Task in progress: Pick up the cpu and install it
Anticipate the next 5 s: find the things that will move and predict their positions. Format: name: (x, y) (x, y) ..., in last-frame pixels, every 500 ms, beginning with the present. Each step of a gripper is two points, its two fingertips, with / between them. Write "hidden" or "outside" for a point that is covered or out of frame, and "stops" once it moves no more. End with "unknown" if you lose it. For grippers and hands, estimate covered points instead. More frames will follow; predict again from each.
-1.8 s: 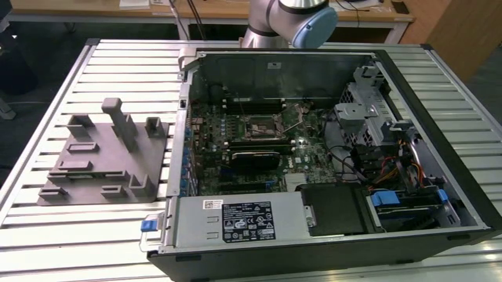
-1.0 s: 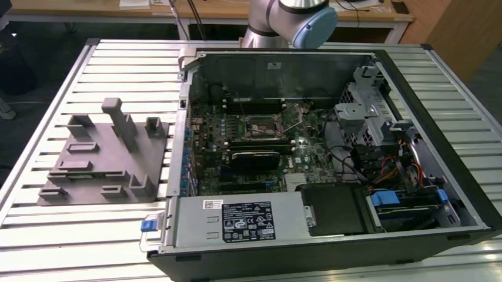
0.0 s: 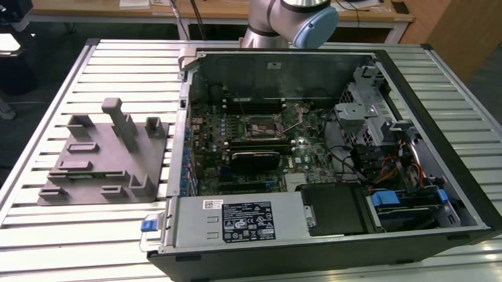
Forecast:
silver square CPU: (3, 45) (17, 45) (33, 45) (50, 45) (65, 45) (80, 45) (96, 45) (111, 45) (126, 45) (140, 45) (155, 45)
gripper: (37, 53)/(4, 53) (51, 53)/(17, 53) (64, 53)/(31, 53) (78, 53)/(45, 53) (92, 53)/(59, 53) (106, 53)/(74, 53) (121, 53)/(89, 53) (135, 53)/(103, 54) (149, 53)/(118, 54) (163, 53)/(132, 54) (176, 53)/(145, 54)

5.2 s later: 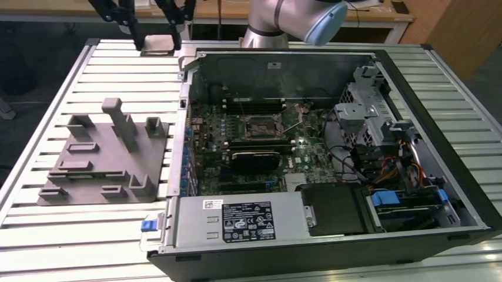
silver square CPU: (158, 45) (172, 45) (187, 45) (202, 45) (218, 45) (233, 45) (247, 45) (259, 45) (265, 47) (266, 51) (266, 56)
gripper: (181, 53)/(150, 54) (194, 53)/(163, 54) (208, 53)/(178, 54) (222, 53)/(192, 54) (236, 53)/(206, 54) (250, 53)/(220, 54) (264, 53)/(235, 54) (275, 54)/(246, 54) (279, 55)/(251, 55) (280, 60)/(251, 60) (279, 64)/(251, 65)

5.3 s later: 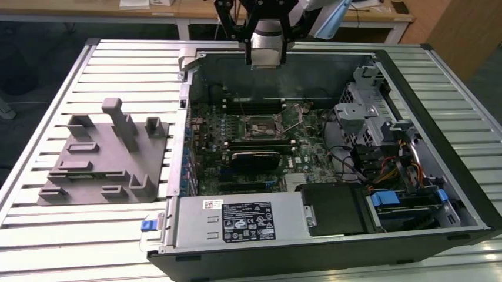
silver square CPU: (266, 59) (266, 63) (265, 68) (265, 73) (265, 77) (264, 81) (265, 85) (265, 90) (265, 94) (266, 98) (266, 101)
gripper: (279, 67)/(251, 68) (278, 72)/(251, 72) (278, 76)/(251, 77) (277, 81)/(251, 81) (277, 85)/(251, 85) (277, 89)/(251, 89) (276, 93)/(252, 93) (276, 96)/(252, 97) (277, 100)/(252, 101) (277, 104)/(253, 104) (277, 107)/(254, 107)

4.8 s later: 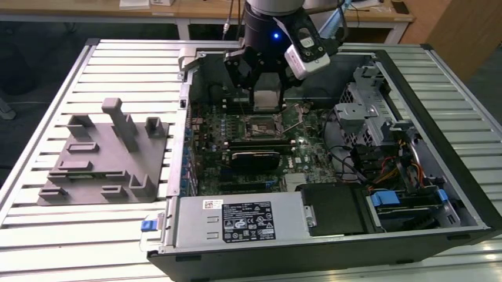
silver square CPU: (266, 100) (267, 103) (267, 106) (268, 108) (269, 111) stops
gripper: (277, 106)/(253, 106) (277, 109)/(254, 109) (278, 112)/(255, 112) (278, 114)/(256, 114) (279, 116)/(257, 116) (279, 119)/(258, 119) stops

